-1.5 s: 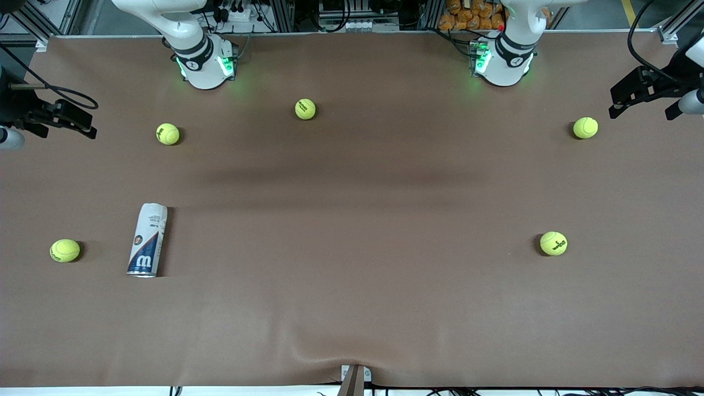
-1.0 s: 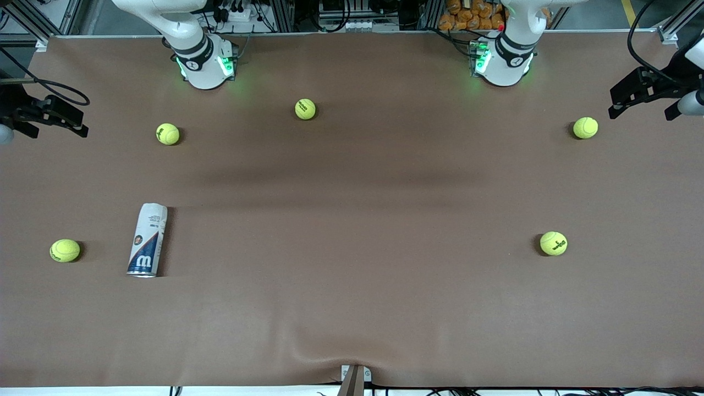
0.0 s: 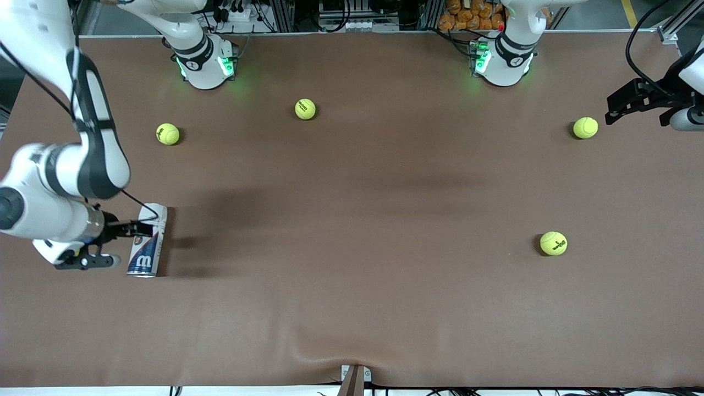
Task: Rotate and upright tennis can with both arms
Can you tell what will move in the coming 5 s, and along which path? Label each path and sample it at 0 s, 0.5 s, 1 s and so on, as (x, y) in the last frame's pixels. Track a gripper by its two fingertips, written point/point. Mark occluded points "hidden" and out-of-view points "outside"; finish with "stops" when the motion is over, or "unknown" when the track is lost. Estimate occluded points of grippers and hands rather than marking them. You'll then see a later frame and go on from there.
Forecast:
white and blue tennis can: (147, 240) (147, 240) (147, 240) (154, 241) (194, 251) (239, 250) (291, 235) (312, 228) (319, 226) (319, 234) (319, 233)
robot's left gripper: (608, 121)/(659, 122) (613, 122)/(663, 122) (612, 123)/(662, 124) (612, 124)/(662, 124) (612, 124)/(662, 124) (619, 126)/(668, 125) (611, 140)/(656, 138) (585, 152)/(621, 151) (543, 175)/(568, 173) (492, 204)/(510, 200) (415, 231)/(431, 221)
robot's right gripper: (116, 236)/(149, 234) (124, 243)/(153, 241) (134, 240)/(162, 238) (141, 245)/(160, 241) (154, 260)/(172, 249) (255, 253)/(268, 235) (297, 245)/(302, 222) (316, 241)/(317, 217) (321, 241)/(323, 215) (314, 230)/(321, 201) (271, 245)/(287, 216)

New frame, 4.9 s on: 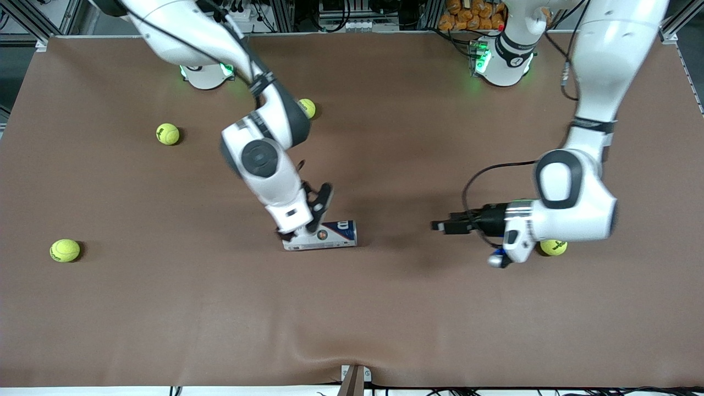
white and blue tennis can: (319, 234) (319, 228) (319, 221) (319, 217) (320, 219) (320, 221) (336, 220) (360, 219) (375, 205) (376, 195) (370, 193)
robot's left gripper: (432, 226)/(449, 217) (384, 236)/(394, 224) (368, 236)/(375, 227) (354, 229)/(360, 223) (353, 228)/(359, 222) (340, 223)/(346, 217) (345, 232)/(346, 231) (372, 228)/(373, 228) (383, 199)/(385, 199) (362, 188)/(364, 188) (348, 193)/(357, 194)
robot's right gripper: (294, 234)/(305, 205) (177, 266)/(204, 242) (88, 234)/(121, 218) (63, 176)/(100, 171) (76, 149)/(115, 151) (67, 137)/(107, 140) (65, 140)/(103, 143) (61, 145)/(100, 148) (49, 151)/(91, 154) (46, 151)/(88, 153) (54, 152)/(98, 153)

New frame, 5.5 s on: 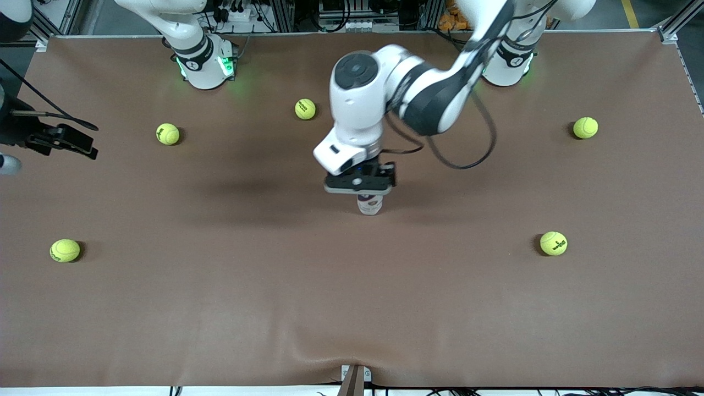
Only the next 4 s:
robot's left gripper: (344, 189)/(379, 191) (409, 179)/(451, 173) (503, 178)/(551, 174) (568, 169)/(615, 165) (574, 152)/(618, 149) (585, 142)/(631, 138) (591, 136)/(640, 133) (601, 135)/(650, 133) (600, 133)/(649, 131)
robot's right gripper: (52, 152)/(95, 155) (49, 150)/(92, 154) (52, 146)/(95, 150) (47, 145)/(90, 149) (44, 144)/(87, 149) (47, 144)/(90, 149) (43, 144)/(86, 148) (39, 144)/(82, 148) (33, 143)/(77, 148)

